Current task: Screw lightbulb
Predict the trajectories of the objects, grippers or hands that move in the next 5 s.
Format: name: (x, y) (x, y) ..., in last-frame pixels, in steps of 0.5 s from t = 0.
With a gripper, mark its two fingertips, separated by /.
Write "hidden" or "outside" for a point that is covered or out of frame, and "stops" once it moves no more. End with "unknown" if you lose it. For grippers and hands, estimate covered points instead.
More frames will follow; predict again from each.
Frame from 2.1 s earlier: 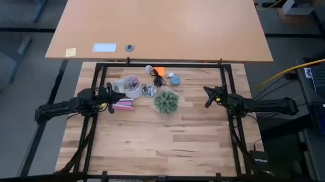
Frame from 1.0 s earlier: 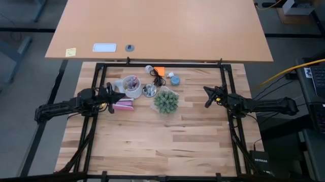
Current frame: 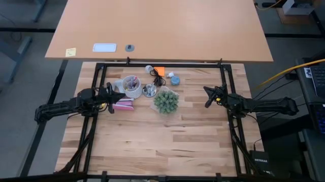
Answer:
robot's left gripper: (125, 95)/(125, 95) (125, 95)/(125, 95) (124, 92)/(124, 92) (126, 92)/(126, 92) (141, 98)/(141, 98) (146, 88)/(146, 88) (145, 83)/(146, 86) (127, 72)/(130, 75) (118, 81)/(121, 83) (115, 89)/(118, 89) (119, 92)/(123, 91)

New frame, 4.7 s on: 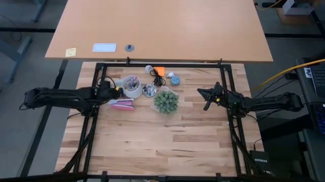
white lightbulb: (119, 85) (120, 85) (122, 82) (125, 82) (127, 82) (127, 82) (129, 84) (132, 87) (136, 101) (138, 107) (139, 109)
white pen cup: (132, 87) (133, 86) (135, 81) (139, 79) (141, 78) (142, 77) (143, 77) (145, 75) stops
robot's left gripper: (116, 91)/(119, 90) (119, 91)/(123, 91) (122, 89)/(126, 88) (125, 91)/(129, 91) (125, 93)/(129, 93) (125, 93)/(128, 93) (126, 92)/(129, 92) (131, 96)/(134, 96) (133, 113)/(135, 113) (135, 120)/(137, 121) (134, 120)/(138, 122)

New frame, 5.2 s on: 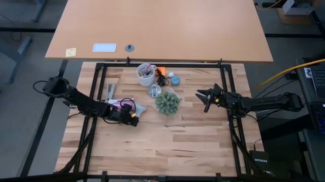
green potted plant: (168, 103) (168, 103) (168, 103) (167, 103) (167, 103) (167, 103) (167, 103) (168, 102) (172, 97) (177, 88) (183, 75)
robot's right gripper: (196, 94)/(197, 91) (190, 100)/(191, 95) (178, 107)/(178, 102) (175, 107)/(175, 102) (174, 101)/(174, 100) (174, 101)/(174, 101) (173, 104)/(174, 99) (173, 104)/(174, 101) (174, 97)/(174, 97) (181, 82)/(181, 81) (190, 63)/(190, 63)

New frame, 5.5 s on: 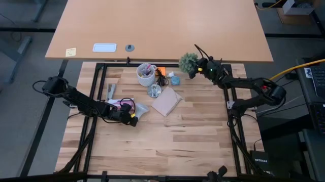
green potted plant: (189, 63) (187, 65) (187, 66) (189, 67) (191, 69) stops
pale pink folded cloth: (167, 101) (167, 101) (167, 101) (167, 101) (167, 101) (167, 101) (167, 101) (167, 101) (168, 100) (178, 95) (183, 94)
robot's right gripper: (192, 61)/(192, 60) (189, 66)/(190, 65) (189, 67)/(191, 66) (190, 67)/(193, 65) (191, 65)/(195, 63) (186, 69)/(189, 66) (172, 86)/(173, 83) (169, 96)/(170, 93) (172, 99)/(173, 95) (183, 93)/(186, 90) (194, 87)/(197, 83)

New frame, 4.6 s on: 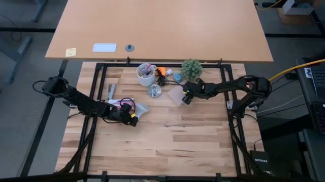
pale pink folded cloth: (180, 94) (183, 94) (183, 94) (184, 93) (192, 90) (203, 88) stops
robot's right gripper: (188, 91)/(190, 88) (193, 86)/(196, 83) (176, 90)/(179, 86) (176, 95)/(178, 92) (186, 92)/(189, 88) (193, 89)/(195, 85) (191, 87)/(194, 83) (190, 79)/(193, 76) (191, 74)/(194, 70) (191, 73)/(194, 69) (189, 66)/(192, 62)

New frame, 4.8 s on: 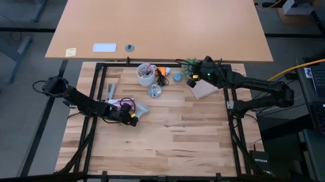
round silver lamp socket: (154, 91) (154, 91) (154, 91) (154, 91) (154, 91) (154, 91) (154, 91) (154, 91) (154, 91) (157, 93) (163, 100)
coiled black cable: (161, 78) (161, 78) (161, 78) (161, 78) (161, 78) (161, 78) (161, 78) (161, 78) (161, 78) (161, 79) (163, 84)
robot's right gripper: (188, 69)/(191, 64) (187, 66)/(190, 62) (173, 76)/(175, 73) (163, 81)/(164, 78) (163, 81)/(163, 77) (159, 85)/(161, 81) (160, 84)/(161, 80) (155, 86)/(157, 82) (152, 86)/(153, 82) (156, 90)/(158, 86) (165, 97)/(166, 93)

